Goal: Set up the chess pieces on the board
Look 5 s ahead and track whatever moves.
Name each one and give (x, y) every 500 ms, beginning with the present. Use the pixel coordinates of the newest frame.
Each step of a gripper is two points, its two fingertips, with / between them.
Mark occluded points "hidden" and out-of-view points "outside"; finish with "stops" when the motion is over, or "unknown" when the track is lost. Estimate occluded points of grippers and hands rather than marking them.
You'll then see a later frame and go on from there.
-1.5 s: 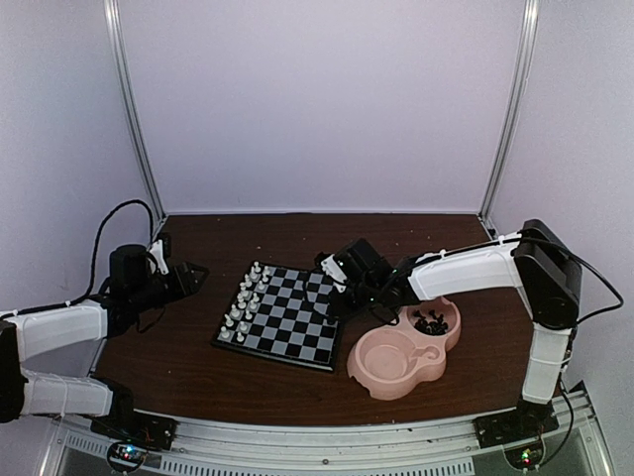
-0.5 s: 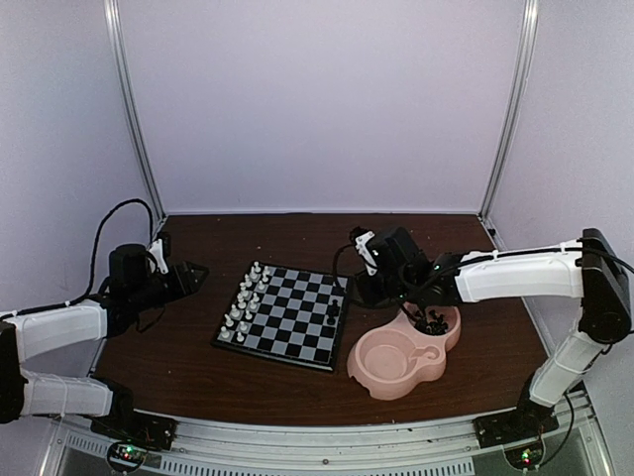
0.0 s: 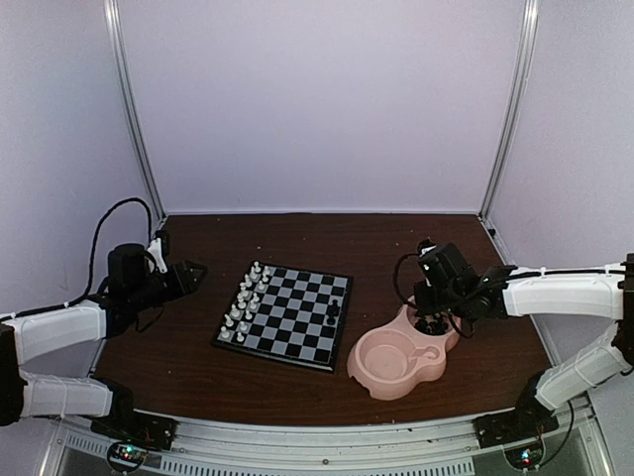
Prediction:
right gripper: (417, 315)/(423, 310) (420, 323)/(427, 319) (423, 330)/(430, 326) stops

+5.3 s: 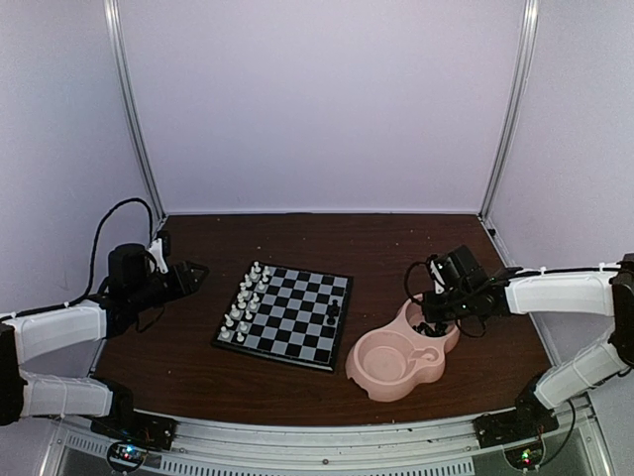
black chess piece: (426, 319) (407, 306) (350, 303) (304, 314) hidden hidden hidden hidden hidden hidden hidden
left gripper: (209, 268)/(207, 273) (210, 268)/(208, 273) (212, 269)/(210, 274) (213, 271)/(211, 275) (214, 271)/(212, 275) (216, 271)/(214, 275) (220, 269)/(218, 274) (226, 268)/(225, 272) (237, 272)/(235, 276) (238, 274)/(236, 278) (249, 280)/(248, 284)
right gripper: (424, 320)/(428, 316) (405, 306)/(408, 301) (347, 302)/(351, 297) (300, 316)/(304, 311) (295, 334)/(299, 330) (293, 336)/(297, 332) (293, 336)/(297, 332) (296, 334)/(300, 330) (293, 332)/(297, 328) (291, 338)/(295, 334) (293, 340)/(297, 336)

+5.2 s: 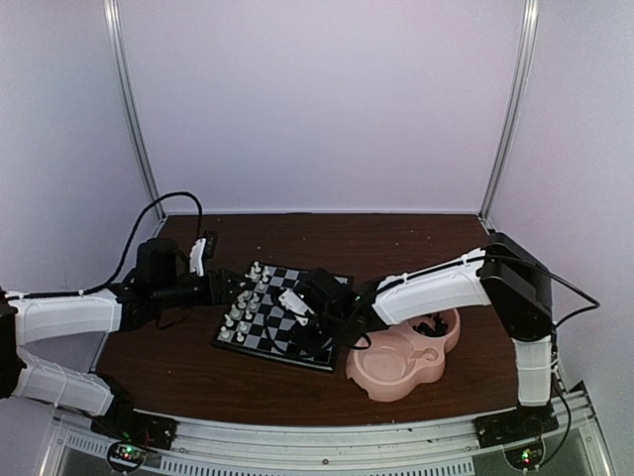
black chess piece: hidden (300, 319) (300, 317) (299, 313) (298, 311) (301, 306) (304, 299) (307, 298) (315, 304) (323, 307) (326, 307)
left gripper: (254, 283)/(252, 287) (270, 293)/(268, 297) (286, 297)/(284, 303) (298, 304)/(295, 309) (300, 308)/(298, 312) (301, 303)/(300, 306) (302, 294)/(301, 298) (305, 291)/(304, 295) (313, 297)/(312, 301) (320, 300)/(319, 304) (323, 302)/(322, 306)
right gripper: (293, 341)/(297, 337) (298, 328)/(301, 324) (299, 319)/(302, 314) (298, 316)/(301, 311) (298, 315)/(302, 308) (303, 319)/(308, 309) (308, 329)/(318, 311) (314, 335)/(329, 308) (323, 331)/(338, 303) (327, 325)/(336, 303) (326, 316)/(332, 305)

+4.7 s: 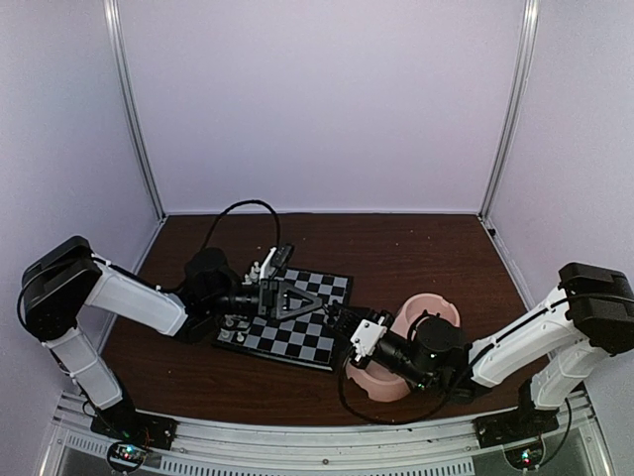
black chess piece: (326, 307) (327, 307) (327, 309) (328, 310) hidden hidden hidden (349, 277) (345, 280) stops
left gripper: (323, 301)/(322, 305) (324, 302)/(323, 306) (324, 304)/(323, 308) (318, 303)/(316, 308) (292, 292)/(286, 304) (289, 296)/(287, 302) stops
right gripper: (326, 318)/(333, 304) (326, 313)/(331, 305) (326, 313)/(331, 307) (331, 309)/(335, 305) (349, 298)/(354, 295) (341, 270)/(346, 268) (341, 273)/(346, 272) (347, 277)/(352, 276) (343, 280)/(348, 279) stops

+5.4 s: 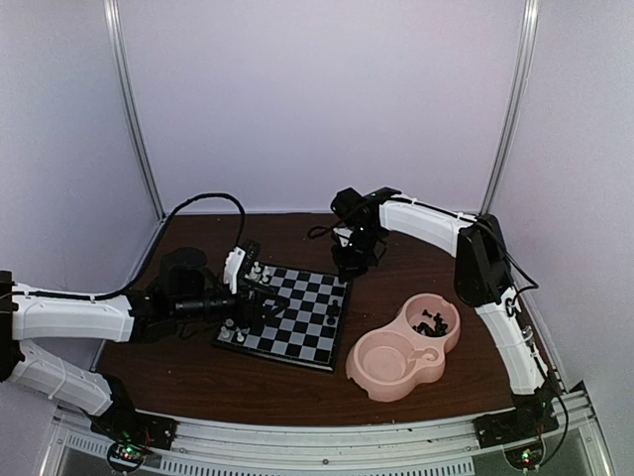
left gripper: (290, 299)/(288, 306) (291, 300)/(289, 306) (292, 302)/(290, 308) (297, 310)/(292, 316) (303, 320)/(298, 329) (317, 334)/(311, 342) (320, 335)/(314, 344) (318, 331)/(313, 342) (314, 325)/(311, 333) (312, 322)/(309, 329) (301, 313)/(296, 322)
right gripper: (340, 281)/(346, 280) (337, 281)/(348, 280) (348, 280)/(358, 279) (394, 298)/(404, 297) (410, 307)/(420, 307) (421, 318)/(431, 318) (427, 325)/(436, 324) (432, 330)/(438, 328) (430, 307)/(434, 304) (418, 300)/(421, 296) (377, 310)/(380, 305)

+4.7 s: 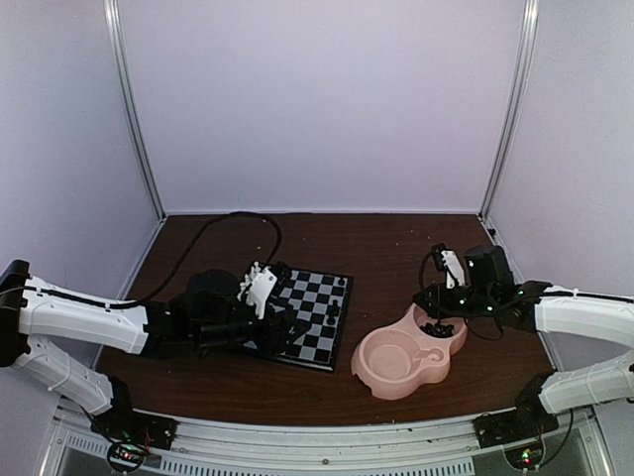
left gripper: (311, 322)/(308, 329) (295, 308)/(290, 318) (288, 302)/(281, 312) (284, 298)/(277, 309) (283, 299)/(276, 310) (292, 307)/(286, 319) (309, 318)/(301, 333) (310, 322)/(297, 339) (307, 334)/(293, 348) (307, 337)/(294, 350) (308, 340)/(295, 353)
right gripper: (413, 300)/(416, 296) (358, 315)/(361, 310) (315, 334)/(319, 330) (303, 346)/(306, 342) (302, 340)/(307, 336) (326, 320)/(331, 313) (358, 316)/(362, 306) (363, 315)/(366, 305) stops

